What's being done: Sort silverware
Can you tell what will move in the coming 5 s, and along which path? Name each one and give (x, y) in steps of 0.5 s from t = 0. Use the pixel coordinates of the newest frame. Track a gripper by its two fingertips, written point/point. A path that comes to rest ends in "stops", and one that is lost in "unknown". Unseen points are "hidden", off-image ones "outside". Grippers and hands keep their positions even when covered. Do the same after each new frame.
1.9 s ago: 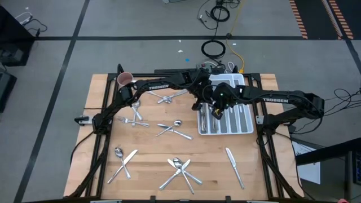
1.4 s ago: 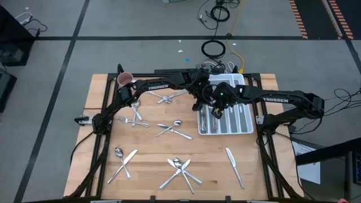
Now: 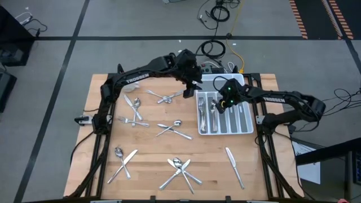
large silver spoon: (160, 96) (160, 96) (160, 96) (160, 96) (160, 96) (160, 96) (160, 96) (161, 95) (167, 89) (178, 80) (189, 73)
robot's left gripper: (202, 83)/(201, 89) (201, 84)/(200, 90) (180, 84)/(180, 90) (161, 71)/(162, 76) (162, 88)/(161, 93) (162, 93)/(161, 98) (163, 99)/(163, 100) (163, 93)/(163, 93) (173, 77)/(173, 77) (185, 65)/(185, 65) (193, 75)/(193, 75)
robot's right gripper: (215, 105)/(216, 105) (214, 107)/(215, 106) (215, 97)/(217, 95) (219, 94)/(221, 93) (218, 95)/(220, 94) (218, 95)/(220, 94) (218, 95)/(220, 94) (218, 95)/(220, 94) (211, 85)/(213, 84) (212, 71)/(212, 75) (209, 72)/(210, 75)

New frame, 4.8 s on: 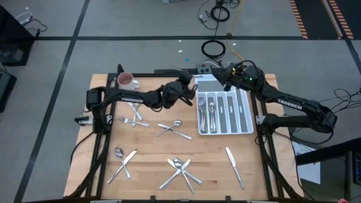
large silver spoon: (187, 72) (191, 73) (192, 76) (189, 83) (187, 91) (188, 92) hidden hidden hidden (185, 125) (186, 124)
small silver spoon: (170, 127) (170, 127) (170, 127) (170, 127) (170, 127) (170, 127) (170, 127) (169, 127) (169, 127) (165, 127) (163, 126)
robot's left gripper: (191, 72)/(191, 72) (194, 75)/(194, 75) (192, 71)/(192, 71) (189, 70)/(189, 70) (168, 69)/(168, 69) (152, 71)/(152, 71) (149, 73)/(149, 73) (149, 73)/(149, 73) (150, 73)/(150, 73) (164, 86)/(164, 87) (158, 84)/(158, 85)
robot's right gripper: (212, 69)/(212, 73) (204, 73)/(204, 77) (202, 77)/(202, 81) (200, 85)/(201, 86) (195, 104)/(197, 100) (186, 105)/(186, 100) (184, 102)/(185, 97) (186, 100)/(186, 100) (184, 102)/(184, 102) (194, 94)/(194, 94) (186, 125)/(188, 119)

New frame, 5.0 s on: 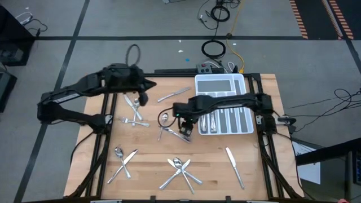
large silver spoon: (186, 123) (186, 123) (186, 123) (186, 123) (189, 121) (189, 114) hidden hidden hidden (213, 117) (213, 117)
robot's left gripper: (156, 84)/(156, 84) (142, 79)/(142, 80) (142, 79)/(142, 79) (141, 77)/(141, 78) (140, 78)/(141, 79) (140, 78)/(141, 79) (139, 81)/(139, 81) (137, 77)/(137, 77) stops
robot's right gripper: (185, 126)/(188, 120) (182, 127)/(186, 123) (185, 125)/(190, 121) (185, 128)/(189, 125) (186, 128)/(186, 128) (185, 119)/(185, 119) (198, 102)/(198, 102) (225, 100)/(225, 100) (218, 106)/(218, 106) (213, 109)/(213, 109) (212, 112)/(212, 112)

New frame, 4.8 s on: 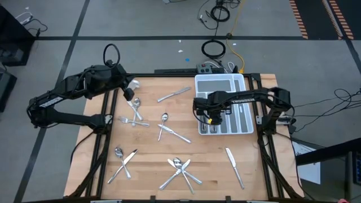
robot's right gripper: (212, 111)/(212, 111) (214, 112)/(214, 112) (211, 112)/(209, 112) (210, 111)/(207, 109) (204, 98)/(202, 94) (217, 130)/(218, 126) (224, 154)/(228, 150) (224, 156)/(231, 150) (224, 156)/(231, 150) (229, 153)/(232, 151) (230, 153)/(230, 153)

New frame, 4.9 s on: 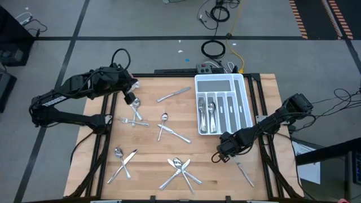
silver table knife: (241, 169) (237, 161) (234, 154) (230, 147) (228, 131) (227, 121) (227, 117) (227, 114) (225, 111) (222, 105) (221, 103)
robot's right gripper: (230, 153)/(231, 153) (223, 152)/(223, 152) (222, 143)/(222, 143) (222, 137)/(222, 137) (223, 128)/(223, 128) (227, 117)/(227, 117) (229, 108)/(229, 108) (228, 106)/(228, 106) (227, 103)/(227, 103) (228, 101)/(228, 100) (214, 85)/(218, 85)

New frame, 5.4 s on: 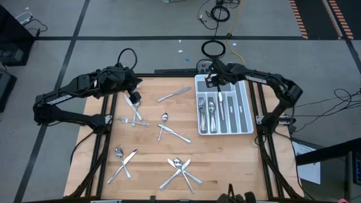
silver table knife: (221, 103) (221, 103) (221, 103) (221, 103) (221, 103) (221, 103) (222, 104) (221, 107) (221, 110) (222, 113) (223, 115)
robot's right gripper: (215, 81)/(219, 80) (214, 85)/(219, 84) (217, 93)/(219, 92) (214, 92)/(219, 89) (213, 80)/(218, 78) (214, 87)/(219, 85) (217, 91)/(217, 90) (219, 92)/(219, 92) (218, 96)/(218, 96) (217, 99)/(218, 99) (219, 100)/(220, 100)

